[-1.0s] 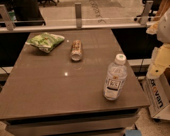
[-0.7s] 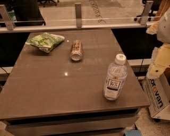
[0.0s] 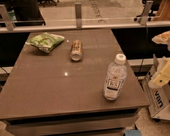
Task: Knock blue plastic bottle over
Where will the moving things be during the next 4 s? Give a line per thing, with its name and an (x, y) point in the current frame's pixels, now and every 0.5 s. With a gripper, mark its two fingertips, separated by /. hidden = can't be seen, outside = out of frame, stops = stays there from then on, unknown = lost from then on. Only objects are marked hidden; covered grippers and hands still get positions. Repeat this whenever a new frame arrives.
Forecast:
clear plastic bottle with white cap: (115, 78) (115, 78) (115, 78) (113, 78) (108, 78) (103, 78) (81, 82) (74, 74) (79, 62)
robot gripper: (153, 40)/(150, 85) (153, 47)/(148, 91) (141, 47)/(135, 87) (128, 43)/(120, 79) (116, 39)/(105, 72) (103, 36)/(90, 65) (95, 35)/(79, 61) (98, 37)/(84, 64) (110, 40)/(98, 70)

